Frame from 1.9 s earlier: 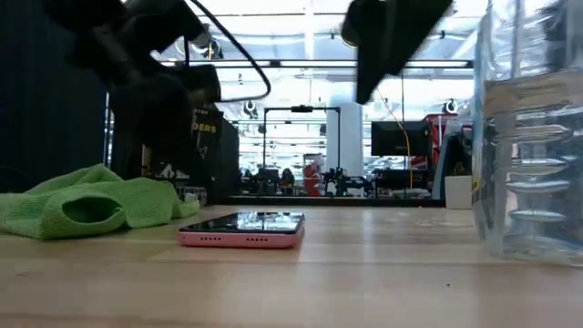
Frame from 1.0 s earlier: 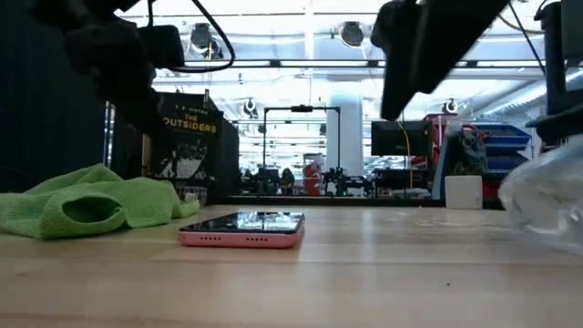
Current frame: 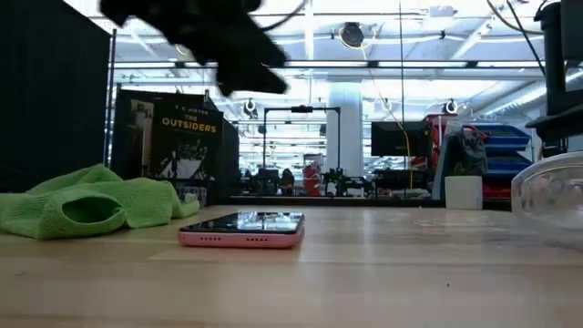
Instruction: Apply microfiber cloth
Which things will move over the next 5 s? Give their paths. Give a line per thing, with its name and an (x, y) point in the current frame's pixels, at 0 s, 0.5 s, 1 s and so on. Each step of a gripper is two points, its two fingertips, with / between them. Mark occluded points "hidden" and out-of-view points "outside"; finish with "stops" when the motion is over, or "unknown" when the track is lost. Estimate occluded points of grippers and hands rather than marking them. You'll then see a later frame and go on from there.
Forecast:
left gripper: (286, 89)/(286, 60) (448, 98)/(471, 67) (442, 89)/(464, 57) (437, 80)/(457, 48) (431, 71)/(450, 38) outside outside outside outside outside outside

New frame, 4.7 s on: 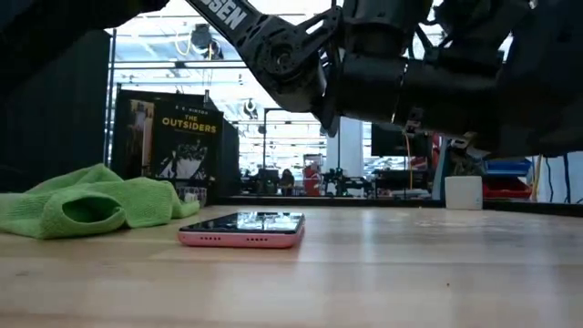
clear Windex spray bottle: hidden hidden (536, 194) (536, 194) (536, 194) (529, 196) (494, 199) (467, 200) (456, 200) (451, 200) (447, 199)
left gripper: outside outside outside outside outside outside (469, 175)/(476, 162) outside outside (581, 202)/(560, 183) (571, 214)/(551, 192)

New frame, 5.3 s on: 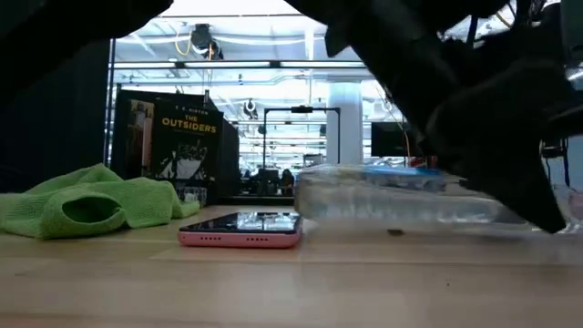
clear Windex spray bottle: (442, 198) (449, 187) (491, 77) (504, 76) (498, 119) (499, 126) (508, 127) stops
left gripper: (558, 231)/(537, 205) (564, 200)/(547, 182) outside outside (516, 60)/(494, 66) (521, 56)/(496, 61) (533, 56)/(493, 63) (540, 48)/(495, 55) (529, 44)/(493, 48) (419, 48)/(416, 41) (252, 70)/(261, 26)

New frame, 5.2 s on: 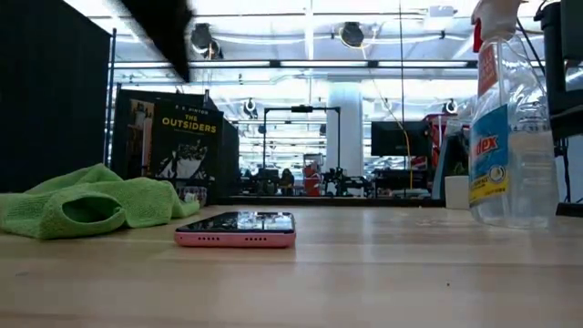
pink smartphone: (239, 230) (239, 230) (239, 230) (239, 230) (239, 230) (237, 229) (240, 229) (264, 230) hidden hidden hidden
green microfiber cloth: (95, 204) (95, 204) (99, 196) (103, 186) (108, 175) (149, 186) (197, 200) (237, 203) (230, 206) (234, 215) (192, 221)
left gripper: (188, 82)/(191, 18) (114, 171)/(127, 153) (110, 172)/(124, 168) (116, 154)/(129, 151) (122, 136)/(134, 133) (174, 161)/(184, 158) (230, 191)/(239, 187) (253, 196)/(261, 192) (248, 191)/(255, 188) (252, 195)/(259, 191) (238, 172)/(244, 168)
right gripper: outside outside outside outside (250, 200)/(257, 204) (246, 206)/(253, 209) (242, 211)/(250, 214) stops

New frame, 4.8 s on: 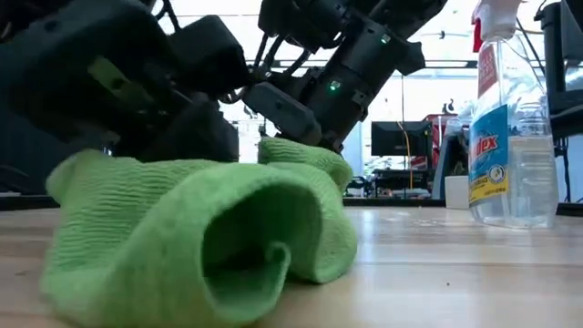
pink smartphone: hidden (250, 231) hidden hidden (240, 231) (240, 231) hidden (237, 230) (213, 230) hidden hidden
green microfiber cloth: (196, 232) (187, 205) (179, 220) (168, 216) (153, 159) (189, 196) (219, 213) (224, 202) (163, 159) (158, 173) (167, 202)
left gripper: (242, 191)/(250, 188) (230, 144)/(237, 138) (231, 169)/(238, 165) (221, 173)/(228, 169) (186, 108)/(195, 103) (226, 134)/(233, 129) (246, 186)/(254, 182) (243, 173)/(250, 169) (181, 114)/(190, 109) (180, 134)/(189, 130) (195, 174)/(203, 170)
right gripper: (243, 211)/(251, 214) (243, 211)/(251, 214) (242, 211)/(250, 214) (241, 211)/(249, 214) (241, 211)/(249, 214) (241, 211)/(248, 214) (240, 211)/(247, 214) (239, 211)/(246, 214) (233, 211)/(241, 214) (241, 192)/(249, 196) (253, 169)/(262, 172)

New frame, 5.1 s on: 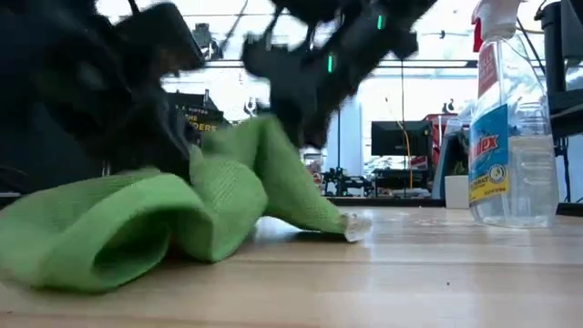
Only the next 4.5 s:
green microfiber cloth: (169, 208) (185, 178) (202, 147) (206, 171) (208, 201) (212, 202) (226, 201) (216, 200) (185, 200) (212, 198)
left gripper: (198, 182)/(206, 178) (206, 137)/(213, 132) (213, 91)/(221, 87) (225, 134)/(232, 130) (234, 189)/(242, 186) (234, 201)/(241, 197) (243, 202)/(250, 198) (234, 202)/(242, 198) (213, 199)/(220, 196) (223, 190)/(230, 186)
right gripper: (255, 164)/(264, 168) (219, 178)/(228, 182) (184, 191)/(192, 197) (168, 198)/(176, 203) (157, 206)/(165, 211) (147, 222)/(156, 228) (152, 220)/(160, 227) (150, 220)/(158, 226) (150, 221)/(158, 227) (154, 218)/(162, 224)

